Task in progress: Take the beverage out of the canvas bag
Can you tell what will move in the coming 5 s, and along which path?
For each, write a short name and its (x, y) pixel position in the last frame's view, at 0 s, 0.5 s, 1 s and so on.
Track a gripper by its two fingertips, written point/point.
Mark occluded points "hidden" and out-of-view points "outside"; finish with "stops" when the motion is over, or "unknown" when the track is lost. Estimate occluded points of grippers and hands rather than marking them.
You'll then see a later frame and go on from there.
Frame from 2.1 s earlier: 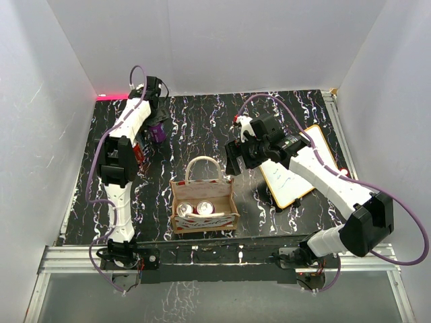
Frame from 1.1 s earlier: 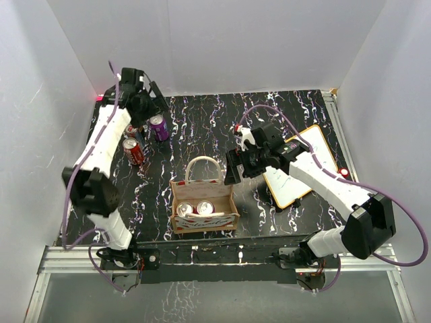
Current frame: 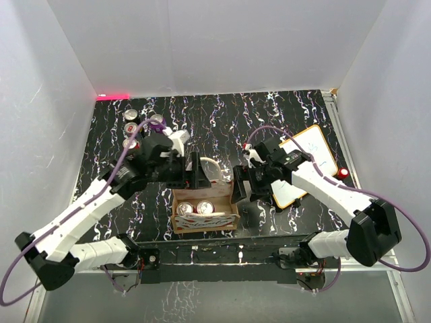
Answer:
purple soda can: (205, 211) (205, 211) (204, 212) (204, 212) (204, 212) (203, 211) hidden (207, 199) (212, 178) (213, 150) (197, 138)
robot's left gripper: (192, 184)/(211, 185) (204, 197)/(224, 203) (196, 198)/(217, 209) (197, 203)/(213, 219) (199, 203)/(215, 219) (196, 204)/(213, 219) (197, 206)/(210, 217) (200, 193)/(216, 203) (201, 172)/(219, 181) (198, 150)/(219, 155) (162, 101)/(184, 98)
robot's right gripper: (232, 201)/(250, 200) (230, 215)/(246, 207) (229, 218)/(244, 210) (231, 218)/(247, 210) (233, 216)/(249, 210) (233, 213)/(250, 207) (233, 211)/(250, 205) (231, 206)/(244, 201) (231, 205)/(240, 202) stops

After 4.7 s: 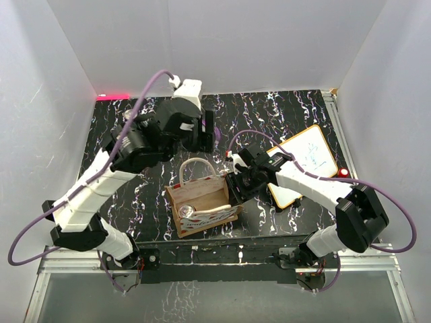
purple soda can: (210, 135) (189, 139) (168, 143) (159, 143) stops
robot's left gripper: (192, 132)/(214, 136) (154, 109)/(173, 105) (149, 149)/(164, 142) (150, 139)/(164, 132) (149, 142)/(163, 136) (146, 141)/(165, 132) (155, 157)/(172, 144) (180, 180)/(196, 176) (192, 196)/(207, 198) (178, 203)/(201, 208) (176, 210)/(199, 216)

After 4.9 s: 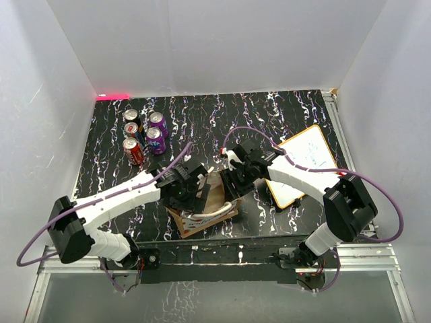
red soda can: (188, 214) (188, 214) (187, 211) (199, 188) (210, 162) hidden (159, 159) (160, 162) (158, 158) (157, 154) (157, 154)
robot's left gripper: (177, 209)/(200, 215) (176, 213)/(199, 218) (180, 209)/(197, 214) (193, 188)/(210, 194) (199, 154)/(218, 158) (171, 120)/(192, 120) (149, 155)/(166, 150) (149, 163)/(164, 157) (148, 156)/(162, 150) (148, 154)/(163, 148) (147, 151)/(169, 141)

